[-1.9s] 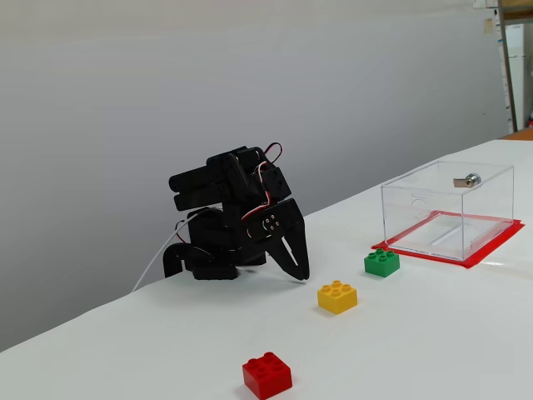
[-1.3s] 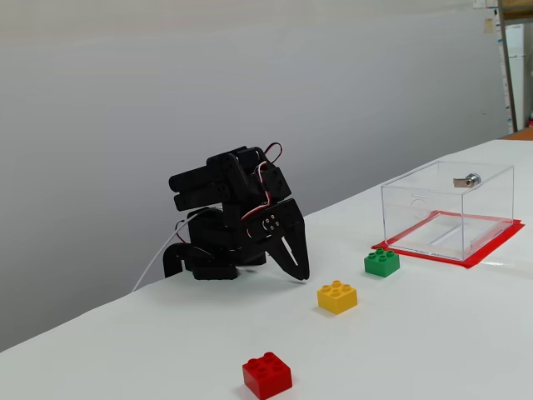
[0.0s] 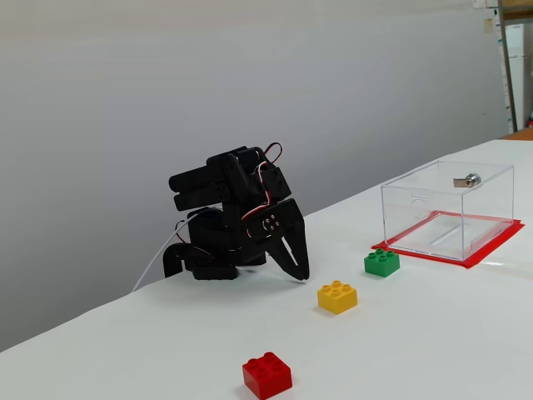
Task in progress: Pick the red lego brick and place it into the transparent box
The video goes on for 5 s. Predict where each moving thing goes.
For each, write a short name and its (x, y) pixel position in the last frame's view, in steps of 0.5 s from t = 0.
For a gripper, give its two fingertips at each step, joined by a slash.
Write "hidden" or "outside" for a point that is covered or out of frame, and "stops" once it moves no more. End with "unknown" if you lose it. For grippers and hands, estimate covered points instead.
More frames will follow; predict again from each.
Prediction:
gripper: (303, 276)/(303, 276) (305, 271)/(305, 271) (313, 225)/(313, 225) (312, 209)/(312, 209) (305, 246)/(305, 246) (301, 274)/(301, 274) (286, 308)/(286, 308) (289, 323)/(270, 328) (287, 325)/(218, 344) (292, 347)/(217, 369) (305, 354)/(234, 379)

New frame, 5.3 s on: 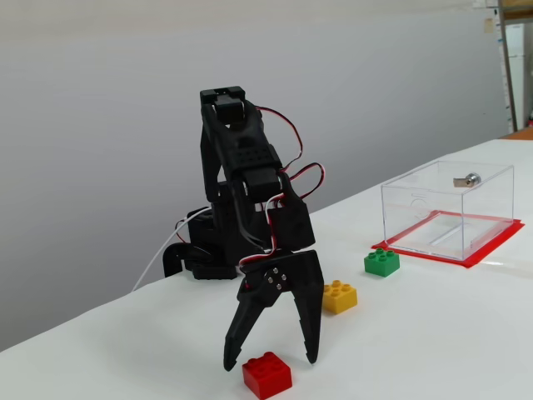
red lego brick: (267, 376) (267, 376) (267, 376) (267, 376) (267, 376) (267, 376) (274, 375) (280, 344) (286, 294) (312, 246) (351, 198)
gripper: (306, 356)/(235, 381) (308, 356)/(232, 379) (309, 367)/(232, 390) (299, 362)/(224, 384) (287, 365)/(209, 386) (287, 366)/(210, 386) (287, 373)/(242, 384) (287, 373)/(258, 381) (292, 328)/(261, 335) (323, 261)/(296, 268) (359, 214)/(337, 222)

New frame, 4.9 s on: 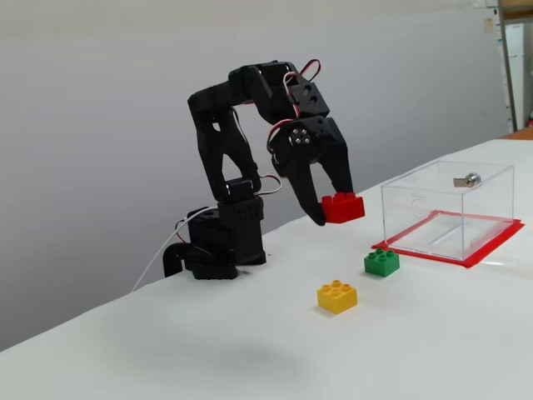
red lego brick: (342, 208) (385, 157) (410, 132) (432, 114) (441, 127) (449, 145) (450, 152) (436, 212) (432, 227) stops
gripper: (349, 226)/(327, 234) (390, 174)/(376, 182) (411, 145)/(407, 152) (421, 128)/(425, 133) (417, 151)/(424, 156) (426, 162)/(434, 167) (426, 162)/(435, 167) (425, 160)/(445, 171) (426, 162)/(429, 164) (434, 141)/(434, 141) (413, 95)/(413, 95)

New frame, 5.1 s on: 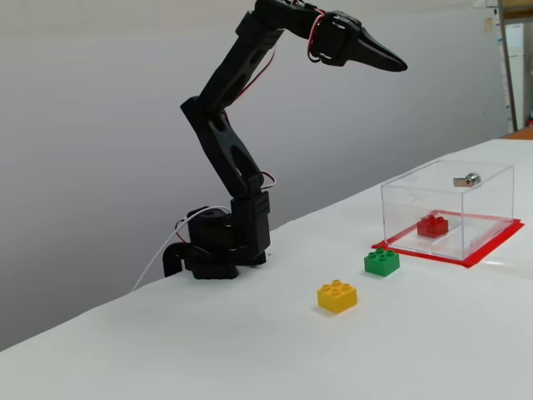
gripper: (407, 88)/(407, 88) (355, 99)/(355, 99) (330, 142)/(330, 142) (321, 171)/(321, 171) (320, 198)/(320, 198) (331, 217)/(331, 217) (346, 247)/(346, 247) (334, 268)/(334, 268) (307, 273)/(307, 273) stops

